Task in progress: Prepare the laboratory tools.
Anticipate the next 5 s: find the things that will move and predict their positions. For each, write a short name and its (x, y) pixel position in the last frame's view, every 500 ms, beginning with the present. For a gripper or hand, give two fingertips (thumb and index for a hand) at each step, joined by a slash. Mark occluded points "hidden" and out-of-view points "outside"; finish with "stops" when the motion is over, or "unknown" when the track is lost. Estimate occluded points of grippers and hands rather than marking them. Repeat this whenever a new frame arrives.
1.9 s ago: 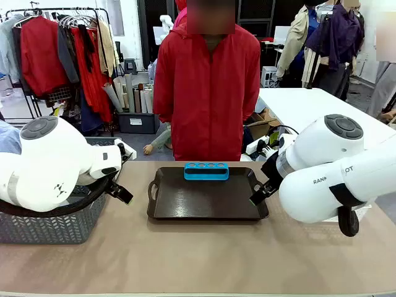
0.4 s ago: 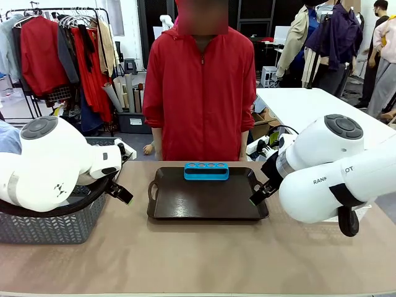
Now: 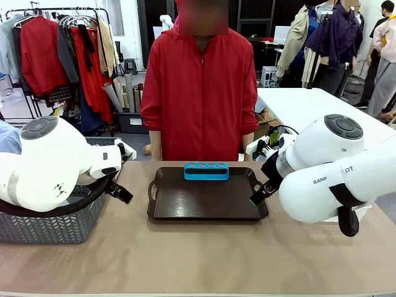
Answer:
robot's left gripper: (129, 203)/(110, 190) (133, 205)/(113, 193) (142, 199)/(126, 187) (131, 175)/(119, 166) (129, 169)/(116, 159) (129, 175)/(117, 164) (122, 148)/(115, 136) (111, 126)/(105, 113) (106, 112)/(100, 101) (109, 104)/(103, 93) (108, 105)/(101, 94)
robot's right gripper: (274, 188)/(254, 202) (268, 190)/(249, 204) (252, 185)/(233, 197) (256, 163)/(240, 172) (261, 152)/(246, 160) (255, 151)/(241, 160) (252, 119)/(241, 126) (272, 95)/(263, 102) (283, 86)/(277, 94) (297, 80)/(291, 88) (299, 78)/(294, 85)

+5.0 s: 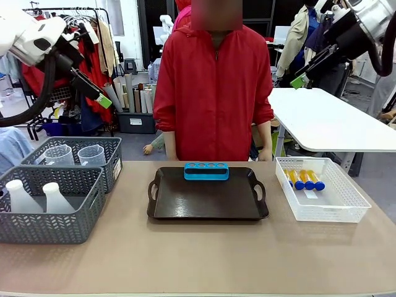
blue-capped test tube of orange liquid: (316, 180) (316, 180) (316, 180) (317, 172) (267, 121) (232, 78) (212, 41) (204, 13) (206, 10) (212, 61) (221, 135)
human hand on the right: (258, 162)/(263, 168) (273, 137)/(278, 140) (307, 174)/(316, 180) (315, 175)/(327, 179) (270, 118)/(270, 111) (236, 74)/(233, 62) (215, 34)/(212, 21) (209, 5)/(205, 1) (210, 2)/(207, 0) (213, 51)/(212, 41) (223, 129)/(221, 120)
robot's left gripper: (108, 105)/(101, 94) (109, 106)/(102, 94) (109, 106)/(102, 94) (101, 109)/(92, 98) (76, 125)/(59, 114) (71, 151)/(50, 142) (72, 151)/(51, 142) (69, 165)/(47, 157) (59, 188)/(34, 183) (62, 195)/(35, 191) (62, 197)/(36, 193)

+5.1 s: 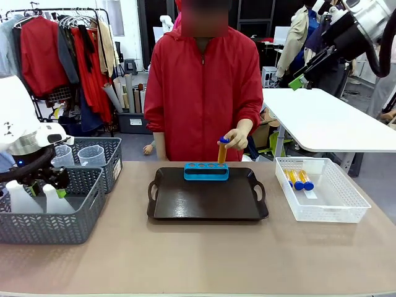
blue-capped test tube of orange liquid: (223, 151) (222, 160) (222, 165) stops
blue-capped test tube of orange liquid: (306, 180) (306, 180) (306, 180) (306, 180) (306, 180) (302, 172) (293, 153) (284, 133) (236, 66) (215, 26) (210, 18)
translucent white conical flask: (59, 203) (59, 203) (58, 196) (56, 162) (58, 111) (66, 88) (74, 85) (81, 83) (139, 104) (187, 124) (209, 144)
human hand on the right: (226, 146)/(223, 137) (225, 155)/(222, 147) (228, 156)/(230, 154) (236, 147)/(244, 154) (264, 154)/(271, 159) (295, 158)/(306, 160) (289, 141)/(299, 143) (283, 124)/(293, 126) (235, 59)/(237, 47) (209, 18)/(212, 4) (206, 8)/(209, 0)
robot's left gripper: (61, 197)/(38, 194) (57, 196)/(45, 195) (57, 190)/(45, 188) (49, 147)/(37, 143) (52, 96)/(40, 92) (57, 58)/(46, 53) (57, 59)/(47, 54) (76, 65)/(67, 61) (130, 83)/(124, 78) (184, 109)/(180, 102) (208, 132)/(205, 125)

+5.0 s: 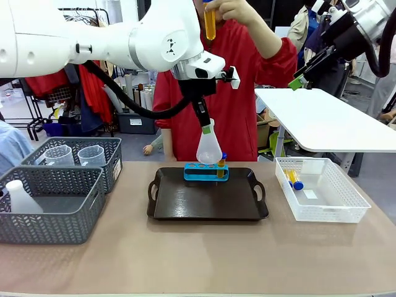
blue-capped test tube of orange liquid: (210, 18) (207, 6) (208, 6) (209, 6) (209, 9) (208, 20) (207, 47) (209, 114) (211, 152) (212, 164) (212, 165)
translucent white conical flask: (209, 144) (209, 144) (218, 160) (224, 174) (224, 183) stops
human hand on the right: (206, 8)/(209, 0) (209, 0)/(209, 0) (210, 0)/(210, 0) (211, 0)/(211, 0) (209, 1)/(210, 0) (207, 10)/(208, 4) (206, 36)/(206, 25) (211, 105)/(209, 97) (214, 146)/(210, 140) (215, 159)/(209, 154) (251, 147)/(260, 148)
robot's left gripper: (208, 132)/(205, 125) (208, 133)/(206, 126) (220, 151)/(219, 143) (225, 165)/(224, 158) (225, 174)/(225, 167) (225, 176)/(225, 169) (225, 175)/(225, 164) (223, 165)/(221, 150) (214, 153)/(211, 137) (182, 130)/(172, 115) (134, 116)/(116, 102)

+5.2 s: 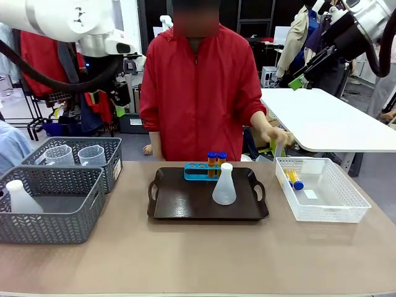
blue-capped test tube of orange liquid: (295, 180) (296, 181) (301, 172) (267, 115) (233, 58) (219, 21) (217, 4) (215, 12) (209, 64) (202, 144) (202, 152)
human hand on the right: (269, 141)/(286, 145) (294, 181)/(306, 186) (299, 170)/(309, 174) (267, 110)/(272, 107) (235, 51)/(235, 41) (222, 15)/(219, 8) (221, 0)/(218, 0) (217, 8)/(215, 5) (207, 54)/(207, 45) (202, 137)/(199, 132) (210, 136)/(212, 134)
robot's left gripper: (121, 115)/(100, 103) (112, 115)/(89, 105) (112, 119)/(89, 110) (91, 131)/(67, 129) (74, 140)/(48, 141) (63, 153)/(36, 155) (64, 157)/(38, 159) (64, 160)/(38, 162) (63, 163)/(38, 164) (63, 164)/(38, 165) (60, 168)/(42, 168)

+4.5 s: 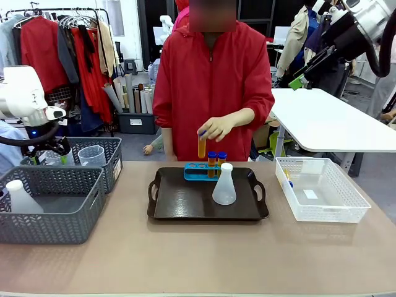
blue-capped test tube of orange liquid: (202, 144) (202, 152) (202, 160) (202, 165) stops
blue-capped test tube of orange liquid: (288, 179) (288, 179) (288, 179) (288, 179) (289, 179) (282, 163) (259, 120) (236, 77) (221, 42) (219, 20) (217, 3)
clear plastic measuring cup: (59, 161) (59, 161) (58, 161) (58, 159) (56, 142) (54, 116) (54, 99) (54, 82) (65, 73) (91, 76) (111, 78)
human hand on the right: (202, 137)/(199, 132) (210, 136)/(212, 134) (218, 135)/(225, 137) (246, 147)/(256, 152) (285, 172)/(295, 178) (280, 162)/(288, 167) (259, 118)/(264, 117) (237, 74)/(239, 67) (223, 39)/(224, 30) (222, 17)/(221, 13) (221, 0)/(219, 0)
robot's left gripper: (63, 164)/(38, 165) (60, 168)/(42, 168) (54, 169)/(48, 169) (53, 168)/(49, 168) (47, 152)/(43, 152) (41, 116)/(37, 115) (37, 80)/(34, 79) (35, 72)/(32, 71) (39, 74)/(36, 73) (62, 67)/(59, 66) (96, 81)/(94, 79)

